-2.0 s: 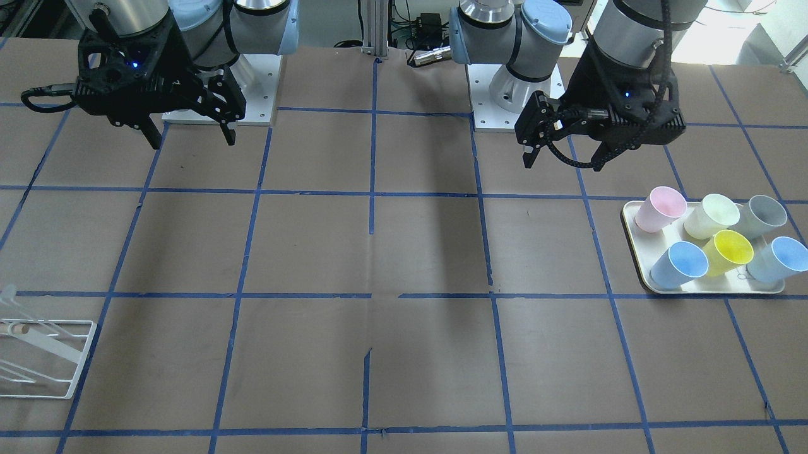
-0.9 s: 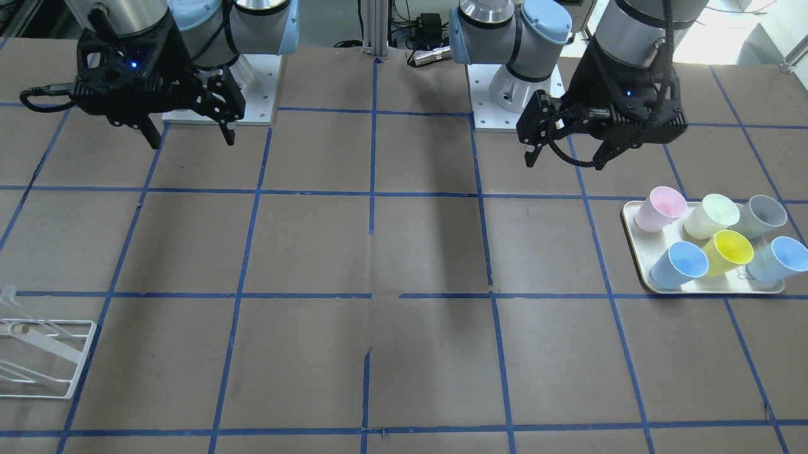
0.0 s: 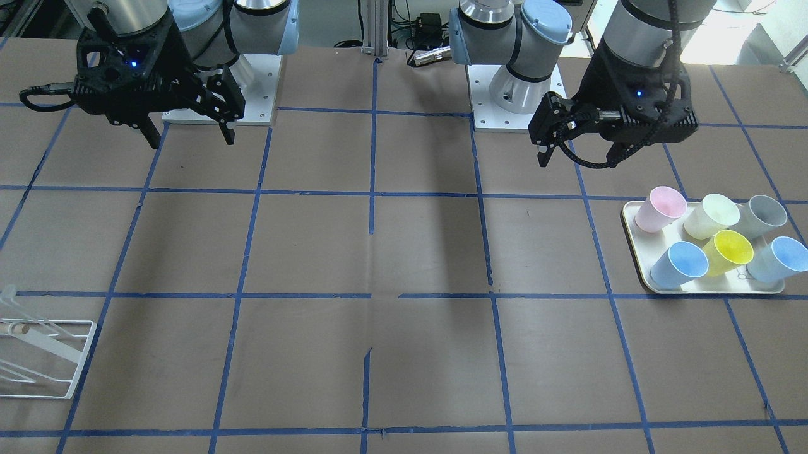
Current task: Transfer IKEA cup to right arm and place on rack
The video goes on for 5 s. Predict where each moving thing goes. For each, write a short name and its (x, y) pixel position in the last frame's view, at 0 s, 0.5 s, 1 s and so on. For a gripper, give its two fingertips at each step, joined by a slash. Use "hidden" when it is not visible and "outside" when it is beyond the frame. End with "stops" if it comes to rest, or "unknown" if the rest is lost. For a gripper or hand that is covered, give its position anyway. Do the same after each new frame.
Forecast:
light blue plastic cup: (679, 265) (679, 265) (679, 265) (679, 265) (679, 265) (678, 265) (677, 265) (677, 265) (676, 263) (667, 253) (658, 242)
robot's left gripper: (607, 164)/(544, 164) (658, 174)/(596, 167) (728, 209)/(675, 195) (757, 256)/(709, 239) (749, 275)/(706, 257) (735, 279)/(694, 262) (729, 284)/(689, 268) (718, 282)/(691, 271) (708, 280)/(688, 272) (699, 276)/(698, 276) (712, 266)/(710, 265)

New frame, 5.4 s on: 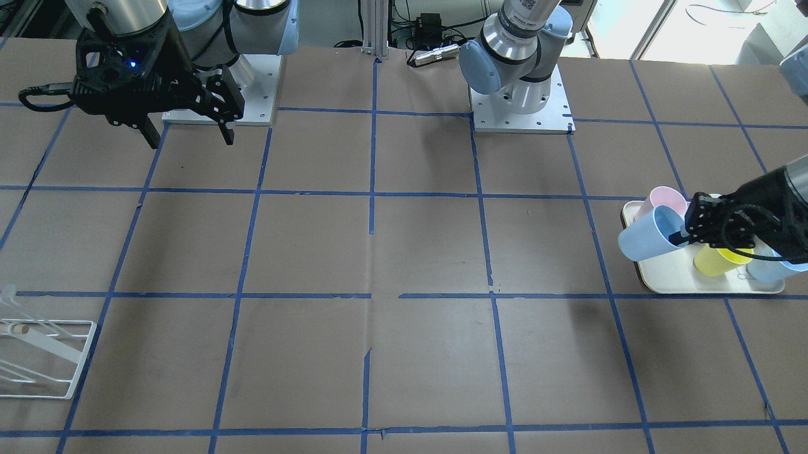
light blue plastic cup: (651, 233) (542, 201) (433, 169) (342, 136) (304, 113) (283, 99) (276, 96) stops
robot's left gripper: (669, 244)/(668, 243) (557, 211)/(556, 210) (444, 190)/(444, 189) (345, 157)/(345, 155) (309, 135)/(309, 133) (290, 124)/(290, 122) (285, 121)/(285, 119) stops
robot's right gripper: (227, 141)/(160, 144) (227, 141)/(160, 144) (213, 139)/(147, 143) (177, 127)/(121, 130) (148, 113)/(116, 118) (152, 84)/(148, 95) (167, 61)/(176, 70) (185, 54)/(195, 52) (201, 73)/(210, 56) (211, 95)/(220, 74) (250, 90)/(249, 72)

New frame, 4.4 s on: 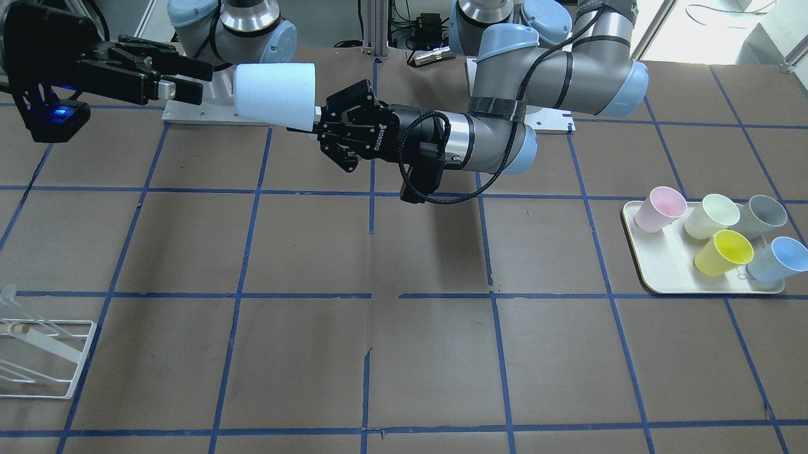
light blue plastic cup: (275, 95) (275, 95) (275, 95) (275, 95) (271, 96) (250, 102) (229, 109) (179, 133) (127, 159) (74, 184) (45, 224)
robot's left gripper: (284, 120)/(284, 118) (284, 120)/(284, 118) (283, 119)/(284, 117) (283, 118)/(283, 117) (283, 118)/(283, 117) (284, 132)/(287, 105) (292, 136)/(299, 86) (326, 155)/(330, 107) (367, 173)/(359, 131) (424, 195)/(400, 163) (509, 224)/(465, 204)
robot's right gripper: (205, 94)/(215, 73) (243, 91)/(244, 72) (260, 94)/(257, 77) (258, 101)/(255, 83) (264, 102)/(261, 90) (259, 102)/(256, 90) (217, 114)/(212, 103) (158, 142)/(139, 131) (127, 152)/(95, 145) (83, 176)/(39, 177) (28, 228)/outside

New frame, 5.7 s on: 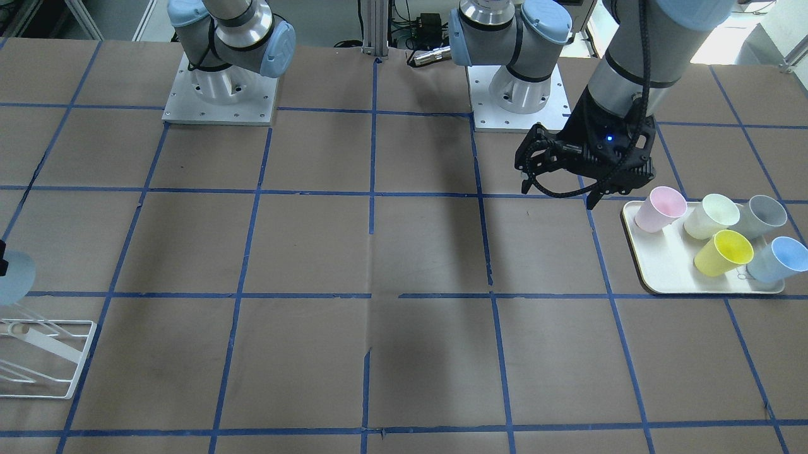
light blue plastic cup: (6, 277) (10, 286) (13, 294) (18, 300) (24, 302) (30, 304) stops
robot's left gripper: (584, 207)/(525, 192) (594, 184)/(532, 171) (600, 180)/(537, 168) (601, 180)/(539, 169) (608, 180)/(545, 170) (614, 178)/(550, 168) stops
robot's right gripper: (0, 268)/outside (1, 279)/outside (10, 287)/outside (17, 293)/outside (15, 272)/outside (27, 187)/outside (49, 102)/outside (80, 79)/(13, 80) (134, 92)/(68, 94) (202, 133)/(132, 136) (236, 138)/(166, 144)

